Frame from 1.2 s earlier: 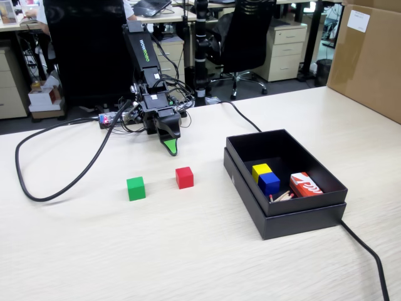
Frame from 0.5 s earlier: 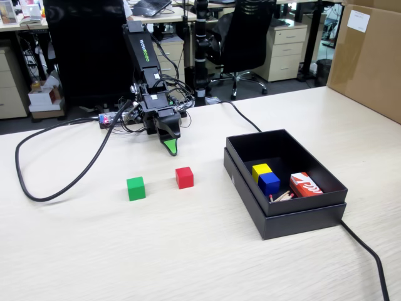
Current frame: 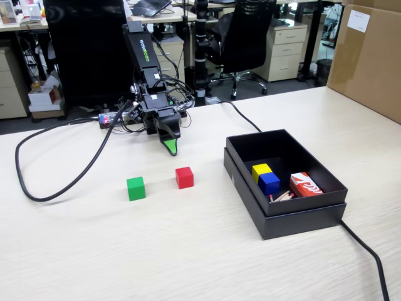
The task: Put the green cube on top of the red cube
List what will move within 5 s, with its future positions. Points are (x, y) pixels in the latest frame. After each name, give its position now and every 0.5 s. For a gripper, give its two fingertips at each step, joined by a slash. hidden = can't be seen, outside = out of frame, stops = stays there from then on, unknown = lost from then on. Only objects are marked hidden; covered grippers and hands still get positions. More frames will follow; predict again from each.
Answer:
green cube: (136, 189) (136, 189) (136, 189) (136, 189) (136, 189) (136, 189) (136, 189) (136, 189) (137, 186) (155, 167) (182, 150)
black robot gripper: (177, 137)/(174, 155) (177, 137)/(174, 155) (177, 137)/(174, 155) (176, 138)/(173, 155) (167, 145)/(165, 157) (152, 159)/(150, 160) (139, 175)/(138, 167) (136, 198)/(136, 186) (134, 199)/(135, 186) (154, 179)/(153, 170) (182, 161)/(177, 155)

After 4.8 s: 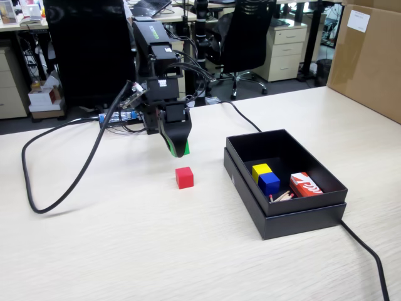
green cube: (180, 145) (185, 156) (185, 162) (186, 164) (186, 167) stops
black robot gripper: (180, 157)/(175, 151) (184, 167)/(180, 161) (184, 173)/(180, 167) (185, 161)/(180, 159) (186, 148)/(179, 150) (182, 139)/(175, 143) (170, 132)/(165, 136) (168, 143)/(163, 145) (170, 144)/(164, 151) stops

